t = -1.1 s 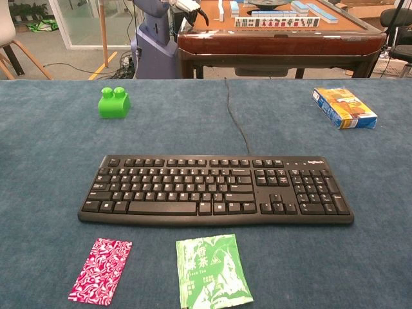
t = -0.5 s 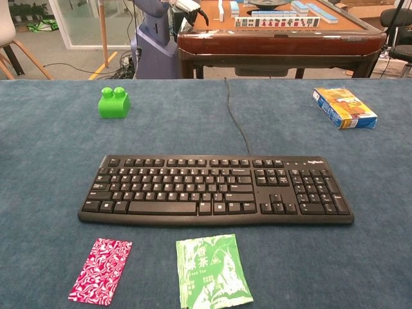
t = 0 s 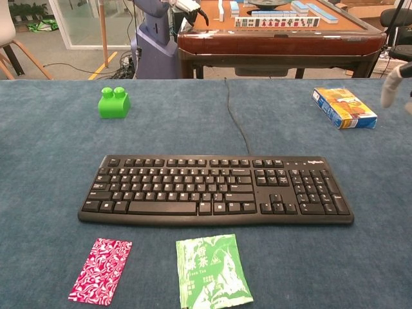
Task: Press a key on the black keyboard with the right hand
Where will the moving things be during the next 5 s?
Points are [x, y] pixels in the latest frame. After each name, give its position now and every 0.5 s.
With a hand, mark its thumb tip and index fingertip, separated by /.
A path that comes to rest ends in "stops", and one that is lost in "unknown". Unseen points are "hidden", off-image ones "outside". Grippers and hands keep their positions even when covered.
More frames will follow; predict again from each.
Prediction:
right silver robot hand: [407, 106]/[386, 106] [328, 101]/[305, 110] [279, 125]/[259, 134] [248, 155]/[231, 165] [239, 169]/[224, 179] [238, 175]/[225, 187] [235, 179]/[223, 189] [236, 166]/[222, 176] [275, 127]/[270, 149] outside outside

